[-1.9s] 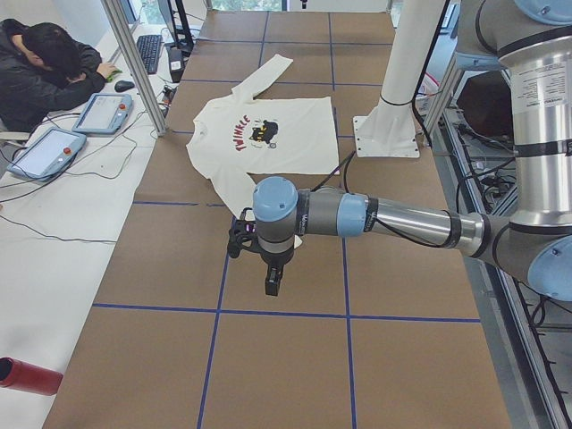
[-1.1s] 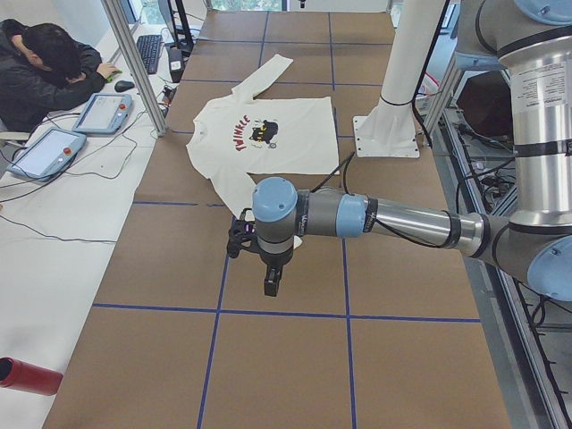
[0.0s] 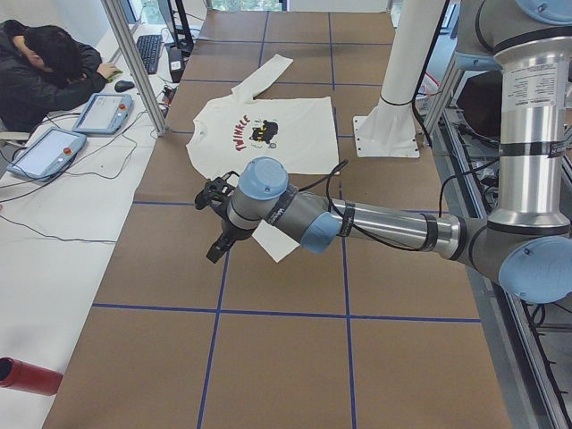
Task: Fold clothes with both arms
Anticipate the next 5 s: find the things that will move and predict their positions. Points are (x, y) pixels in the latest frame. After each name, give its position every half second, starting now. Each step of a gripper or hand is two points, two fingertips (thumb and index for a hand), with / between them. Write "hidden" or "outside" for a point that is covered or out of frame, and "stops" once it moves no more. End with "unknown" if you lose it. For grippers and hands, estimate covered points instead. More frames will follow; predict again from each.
hand on the left: (81, 76)/(87, 75) (81, 76)/(87, 75) (81, 76)/(87, 75) (81, 76)/(87, 75) (81, 76)/(87, 75) (81, 76)/(87, 75) (81, 76)/(87, 75) (81, 76)/(87, 75) (81, 76)/(87, 75) (92, 70)/(99, 69) (107, 62)/(116, 60)
hand on the right: (111, 72)/(118, 69) (111, 72)/(118, 69) (111, 72)/(118, 69) (111, 72)/(118, 69) (111, 72)/(118, 69) (111, 72)/(118, 69) (111, 72)/(118, 69) (111, 72)/(118, 69) (111, 72)/(118, 69) (95, 74)/(96, 72) (72, 77)/(66, 78)
robot's right gripper: (281, 3)/outside (279, 14)/(279, 9) (279, 40)/(279, 34) (279, 53)/(279, 48) (273, 57)/(272, 53) (274, 57)/(274, 53) (275, 57)/(274, 53) (275, 57)/(275, 53) (276, 57)/(276, 55) (274, 55)/(274, 55) (266, 50)/(266, 50)

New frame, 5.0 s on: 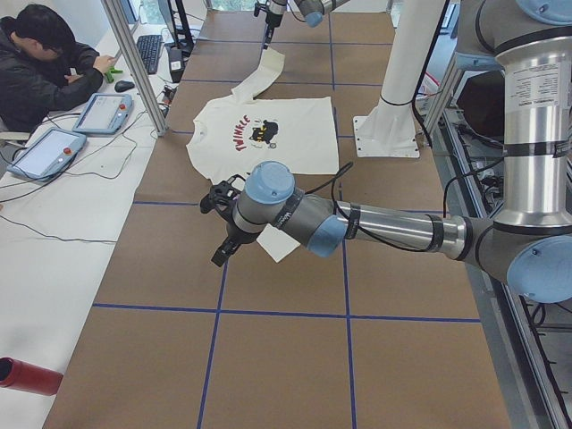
hand on the left: (107, 62)/(116, 60) (43, 41)/(50, 33) outside outside outside outside outside outside outside outside outside
hand on the right: (71, 77)/(65, 78) (71, 82)/(75, 87) (72, 83)/(77, 89) (73, 83)/(77, 90) stops
robot's left gripper: (220, 261)/(242, 237) (220, 261)/(241, 237) (220, 262)/(241, 238) (220, 264)/(241, 240) (220, 265)/(241, 241) (218, 263)/(239, 239) (201, 241)/(224, 218) (224, 232)/(242, 212) (255, 242)/(269, 222) (278, 247)/(289, 229) (287, 248)/(298, 231)
robot's right gripper: (265, 50)/(265, 49) (243, 49)/(243, 49) (223, 72)/(223, 72) (227, 114)/(227, 114) (228, 128)/(229, 127) (225, 131)/(231, 119) (214, 101)/(222, 88) (221, 63)/(223, 51) (240, 35)/(237, 26) (254, 24)/(250, 16) (257, 23)/(252, 15)

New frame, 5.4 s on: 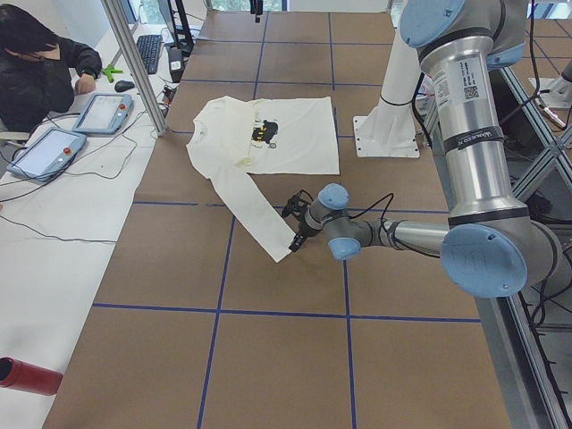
cream long-sleeve shirt: (260, 151) (259, 150) (259, 149) (258, 147) (259, 144) (260, 141) stops
robot's left gripper: (290, 249)/(300, 234) (292, 249)/(298, 239) (294, 241)/(294, 240) (267, 214)/(267, 214) (231, 165)/(232, 165) (215, 120)/(215, 119) (231, 98)/(232, 98) (249, 101)/(249, 101) (255, 98)/(257, 94) (250, 104)/(258, 92) (238, 119)/(249, 106)
robot's right gripper: (257, 23)/(252, 15) (257, 23)/(252, 15) (257, 23)/(253, 15) (260, 24)/(256, 16) (260, 23)/(256, 15) (260, 22)/(256, 14) (259, 20)/(256, 12) (259, 20)/(256, 11) (259, 20)/(255, 11) (256, 22)/(252, 13) (253, 38)/(248, 29)

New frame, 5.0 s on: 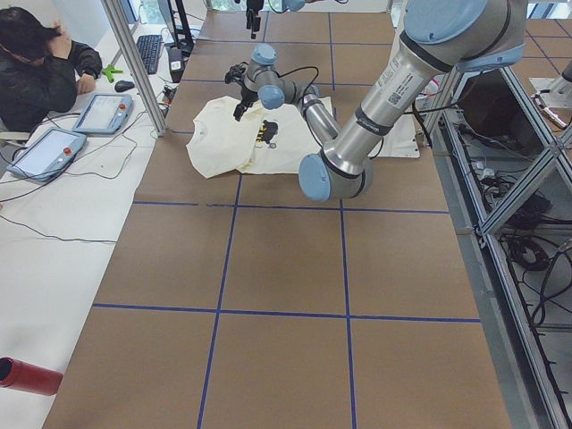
robot's left gripper: (238, 119)/(249, 107) (234, 140)/(249, 128) (235, 146)/(251, 133) (238, 149)/(253, 135) (240, 147)/(254, 132) (241, 144)/(255, 129) (242, 146)/(256, 131) (242, 155)/(255, 139) (243, 157)/(255, 141) (251, 154)/(260, 137) (277, 149)/(281, 130)
robot's right gripper: (253, 38)/(248, 29) (251, 64)/(249, 54) (242, 95)/(243, 83) (240, 103)/(241, 90) (244, 112)/(244, 99) (249, 117)/(248, 106) (245, 111)/(244, 107) (238, 101)/(238, 101) (239, 96)/(236, 87) (250, 83)/(247, 70) (279, 72)/(280, 64)

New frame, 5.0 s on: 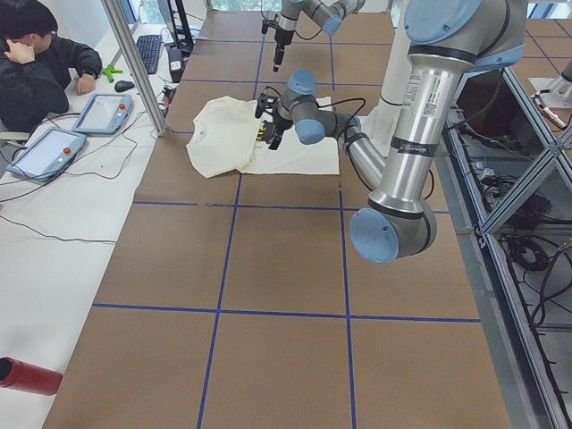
robot's left gripper: (278, 149)/(282, 130) (310, 151)/(307, 133) (326, 161)/(322, 149) (334, 171)/(330, 160) (335, 175)/(332, 165) (336, 175)/(333, 166) (337, 175)/(334, 167) stops
robot's right gripper: (279, 72)/(280, 64) (299, 74)/(304, 71) (304, 76)/(310, 73) stops

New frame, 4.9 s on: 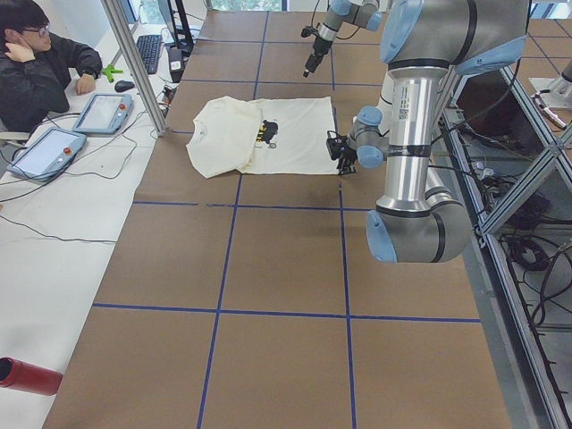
cream long-sleeve shirt: (261, 137) (261, 137) (261, 137) (261, 137) (261, 137) (260, 137) (260, 137) (260, 137) (263, 135) (272, 130) (279, 127)
hand on the left: (7, 45)/(9, 31) (5, 50)/(5, 40) (3, 55)/(2, 46) (3, 55)/(2, 46) (4, 51)/(6, 42) (5, 44)/(14, 35) (12, 43)/(20, 34) (18, 42)/(24, 33) (12, 41)/(16, 30) stops
robot's left gripper: (340, 175)/(338, 169) (338, 174)/(337, 170) (337, 174)/(335, 170) (336, 172)/(335, 172) (333, 166)/(333, 166) (329, 162)/(329, 162) (328, 162)/(328, 162) (327, 162)/(327, 162) (327, 162)/(327, 162) (329, 157)/(329, 156) (350, 129)/(350, 129)
robot's right gripper: (304, 77)/(311, 73) (305, 77)/(311, 73) (305, 77)/(311, 73) (306, 78)/(312, 74) (314, 85)/(319, 81) (323, 95)/(328, 90) (327, 99)/(331, 95) (327, 100)/(330, 97) (328, 98)/(328, 98) (327, 88)/(327, 88) (341, 56)/(341, 56)

